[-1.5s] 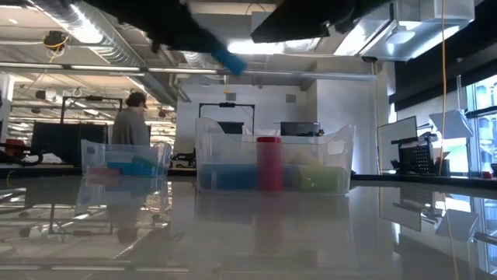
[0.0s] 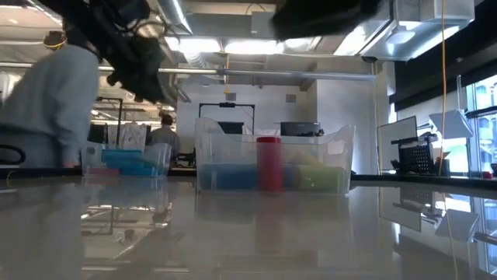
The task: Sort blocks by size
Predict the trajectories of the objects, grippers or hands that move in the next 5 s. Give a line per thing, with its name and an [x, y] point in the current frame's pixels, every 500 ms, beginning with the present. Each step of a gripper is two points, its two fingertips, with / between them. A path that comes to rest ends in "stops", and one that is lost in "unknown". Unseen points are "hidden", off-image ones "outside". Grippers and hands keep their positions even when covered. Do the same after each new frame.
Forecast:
long blue block: [123, 156] [110, 160] stops
long yellow block: hidden hidden hidden hidden [467, 118] [340, 61] [282, 54] [261, 41] [252, 33] [237, 32] [192, 56]
robot's left gripper: [154, 104]/[162, 103] [166, 92]/[170, 88] [166, 89]/[169, 83] [166, 89]/[170, 83] [177, 73]/[180, 66] [202, 39]/[198, 31] [229, 32]/[222, 26] [246, 28]/[235, 13] [249, 24]/[239, 11] [246, 20]/[241, 14] [191, 42]/[192, 42]
robot's right gripper: [269, 32]/[275, 41] [453, 71]/[444, 92] outside outside [484, 131]/[477, 133] [340, 64]/[340, 65] [275, 57]/[278, 58] [260, 48]/[263, 50] [248, 34]/[251, 36] [241, 27]/[247, 32] outside/[270, 7]

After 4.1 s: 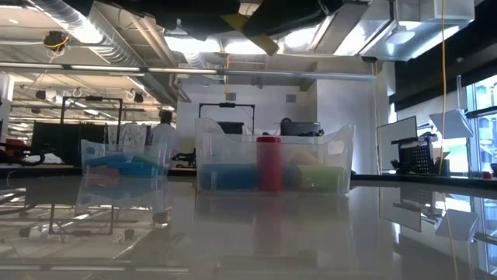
long yellow block: [250, 32] [234, 33] [180, 63] [145, 105] [136, 131] [133, 152] [132, 156] stops
robot's left gripper: [248, 23]/[239, 11] [242, 21]/[237, 15] [179, 51]/[181, 51] [144, 99]/[148, 101] [143, 102]/[151, 104] [165, 75]/[165, 74] [167, 63]/[167, 63] [161, 69]/[161, 69] [158, 75]/[158, 75] [145, 78]/[145, 78] [134, 77]/[134, 77]
robot's right gripper: [247, 35]/[250, 38] [241, 25]/[248, 31] outside/[273, 13] [267, 6]/[275, 21] [274, 13]/[281, 24] [300, 41]/[300, 43] [337, 44]/[337, 44] [367, 43]/[367, 44] [382, 46]/[381, 47] [388, 68]/[388, 69] [392, 75]/[392, 75]

